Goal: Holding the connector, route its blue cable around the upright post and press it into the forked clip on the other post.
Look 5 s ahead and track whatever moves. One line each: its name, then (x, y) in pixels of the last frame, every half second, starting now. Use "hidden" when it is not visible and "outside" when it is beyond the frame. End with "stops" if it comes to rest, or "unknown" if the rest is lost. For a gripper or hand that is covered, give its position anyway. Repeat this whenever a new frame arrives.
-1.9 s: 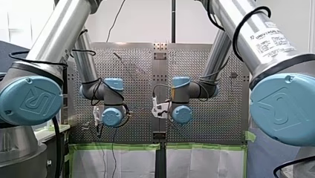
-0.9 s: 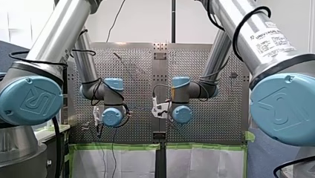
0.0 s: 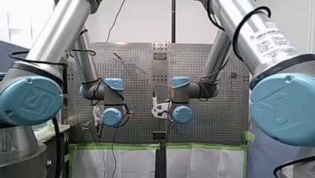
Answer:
blue cable with connector: (115, 137) (115, 137) (115, 139) (115, 140) (117, 139) (121, 136) (124, 134) (124, 129) (116, 122) (107, 114) (107, 107)
robot's left gripper: (124, 109) (124, 109) (124, 109) (124, 117) (124, 117) (124, 117) (134, 106) (129, 90) (124, 77) (114, 63) (109, 44)
robot's right gripper: (169, 105) (169, 105) (168, 105) (167, 110) (167, 110) (167, 110) (166, 96) (168, 79) (170, 59) (167, 52) (161, 50)

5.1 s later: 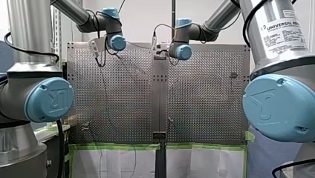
blue cable with connector: (108, 106) (105, 102) (100, 100) (94, 99) (102, 102) (109, 104) (112, 105) (114, 107) (118, 110) (122, 112) (124, 112)
robot's left gripper: (108, 40) (103, 39) (99, 50) (94, 47) (103, 59) (109, 63) (112, 67) (109, 69) stops
robot's right gripper: (160, 48) (158, 41) (156, 38) (154, 42) (155, 45) (155, 50) (156, 54) (158, 68) (163, 77) (174, 92) (184, 99)

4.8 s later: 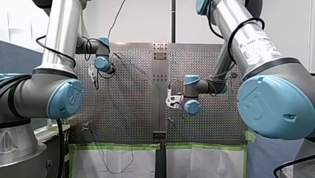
blue cable with connector: (123, 112) (124, 111) (126, 110) (128, 109) (130, 109) (131, 109) (133, 108) (133, 107) stops
robot's right gripper: (180, 97) (190, 105) (196, 117) (197, 125) (197, 133) (198, 140) (202, 155) (201, 146) (197, 135) (195, 122) (201, 114)

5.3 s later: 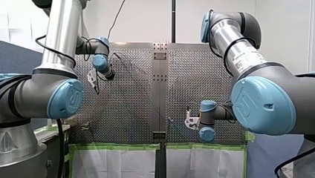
robot's left gripper: (111, 77) (113, 73) (112, 72) (110, 71) (109, 64) (103, 63) (97, 56) (94, 37) (103, 36) (111, 46) (112, 49)

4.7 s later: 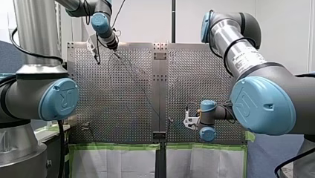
robot's left gripper: (113, 47) (112, 50) (109, 53) (109, 54) (109, 54) (104, 53) (105, 53) (107, 52) (116, 49) (127, 51) (133, 57)

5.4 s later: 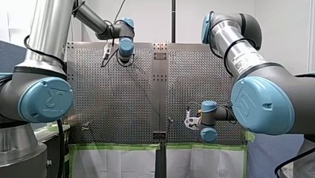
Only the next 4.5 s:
robot's left gripper: (126, 60) (124, 57) (125, 59) (126, 57) (127, 52) (124, 52) (122, 55) (121, 63) (124, 68) (127, 69)

